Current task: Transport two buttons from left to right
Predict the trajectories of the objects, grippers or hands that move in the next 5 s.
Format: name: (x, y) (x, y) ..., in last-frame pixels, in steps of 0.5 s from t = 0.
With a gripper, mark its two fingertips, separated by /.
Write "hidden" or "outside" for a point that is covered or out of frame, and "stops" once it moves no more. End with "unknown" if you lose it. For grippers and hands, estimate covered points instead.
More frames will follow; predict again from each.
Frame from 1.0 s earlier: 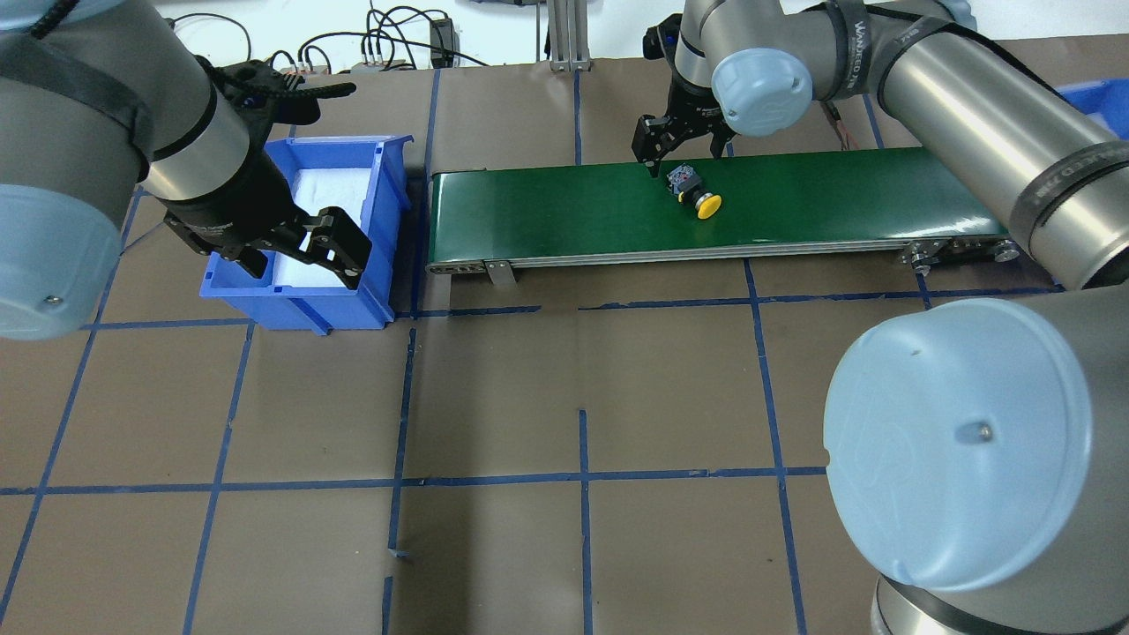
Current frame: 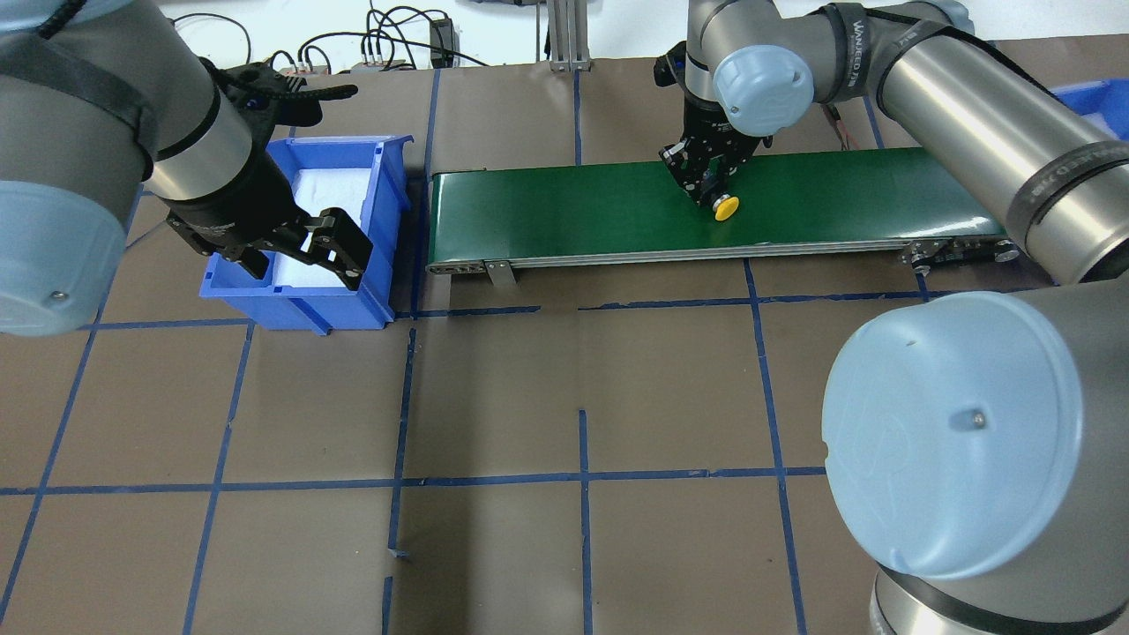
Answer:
yellow-capped push button: (713, 192) (839, 153) (965, 113) hidden hidden hidden hidden (1118, 141) (1110, 159) (1103, 164) (1101, 164)
robot's left gripper: (269, 271)/(355, 281) (269, 271)/(355, 281) (270, 272)/(355, 281) (270, 272)/(355, 281) (270, 270)/(355, 281) (267, 272)/(353, 283) (266, 274)/(353, 285) (269, 272)/(355, 282) (267, 268)/(353, 278) (245, 259)/(331, 264) (245, 266)/(331, 271)
robot's right gripper: (700, 194)/(724, 185) (741, 152)/(768, 143) (919, 103)/(950, 94) outside outside outside (1125, 101)/outside (1113, 132)/outside (1108, 148)/outside (1103, 149)/(1125, 143) (1088, 145)/(1123, 137)

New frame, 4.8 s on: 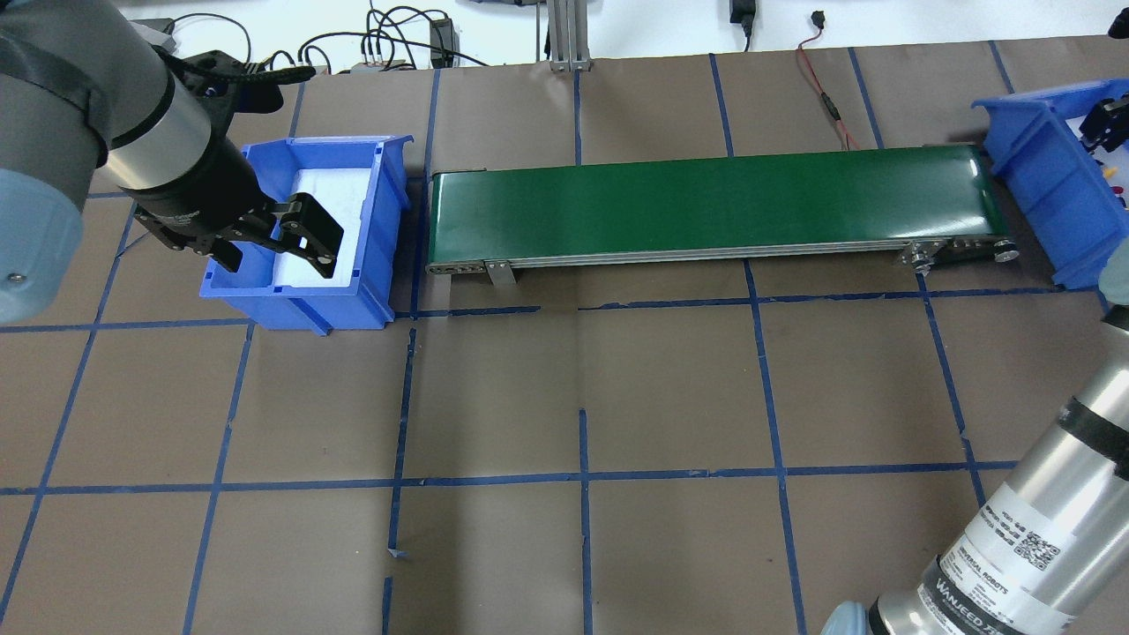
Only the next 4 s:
robot's right gripper: (1094, 147)/(1119, 141) (1095, 134)/outside (1055, 55)/(1106, 36) outside (775, 17)/outside (750, 82)/(831, 52) (732, 137)/(823, 123) (732, 154)/(823, 143) (734, 165)/(824, 155)

